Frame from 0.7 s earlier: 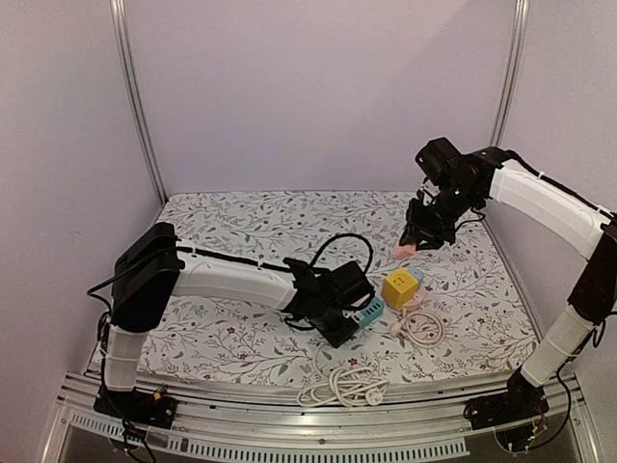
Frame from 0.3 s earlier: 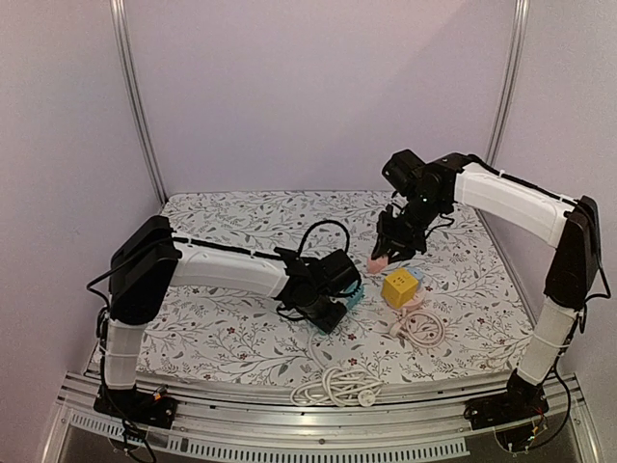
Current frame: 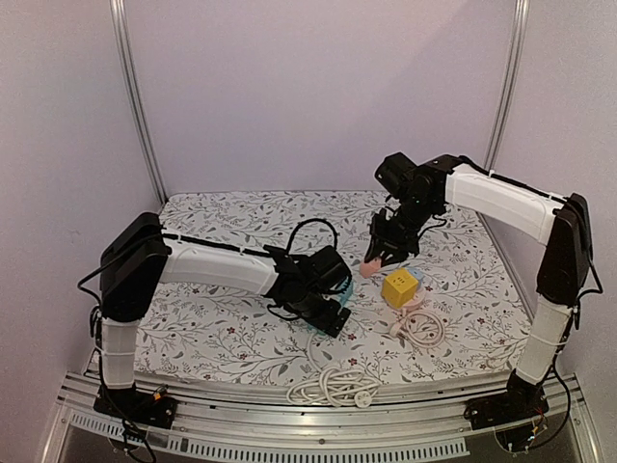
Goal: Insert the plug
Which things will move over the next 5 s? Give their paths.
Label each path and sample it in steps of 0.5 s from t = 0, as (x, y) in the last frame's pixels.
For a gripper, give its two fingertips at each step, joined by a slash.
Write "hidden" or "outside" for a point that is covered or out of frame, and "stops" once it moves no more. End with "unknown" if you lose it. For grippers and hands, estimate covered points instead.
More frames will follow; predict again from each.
pink plug adapter: (370, 267) (352, 274) (337, 281) (334, 288) (333, 292) (332, 292) (332, 292) (331, 291) (331, 290) (344, 300) (345, 293)
robot's left gripper: (308, 308)/(340, 326) (260, 271)/(298, 280) (197, 270)/(236, 282) (171, 265)/(207, 279) (167, 266)/(202, 281) stops
robot's right gripper: (367, 261)/(377, 265) (348, 267)/(358, 271) (334, 276)/(344, 281) (326, 283)/(336, 288) (331, 288)/(341, 293) (329, 290)/(339, 294) (329, 288)/(339, 293) (329, 287)/(339, 292) (329, 288)/(339, 292) (342, 293)/(352, 297) (340, 284)/(350, 287)

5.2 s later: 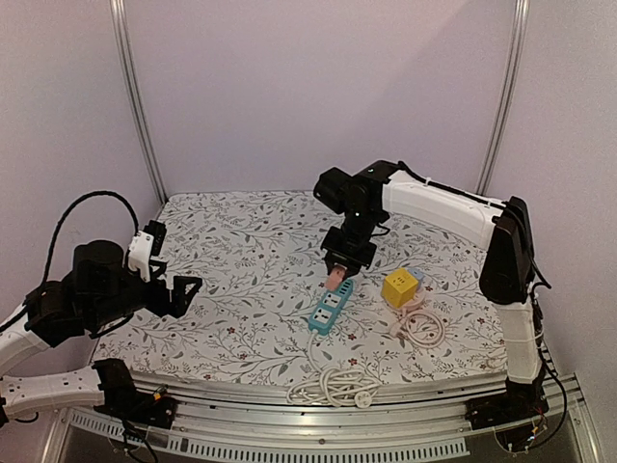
pink plug adapter: (335, 279) (337, 285) (335, 286) (335, 289) (331, 291) (333, 296) stops
robot's right gripper: (332, 274)/(342, 278) (335, 282)/(345, 287) (332, 283)/(341, 288) (331, 286)/(341, 292) (328, 288)/(337, 293) (329, 294)/(340, 298) (328, 295)/(338, 299) (325, 299)/(335, 303) (318, 299)/(334, 305) (318, 272)/(350, 282) (321, 213)/(357, 224)

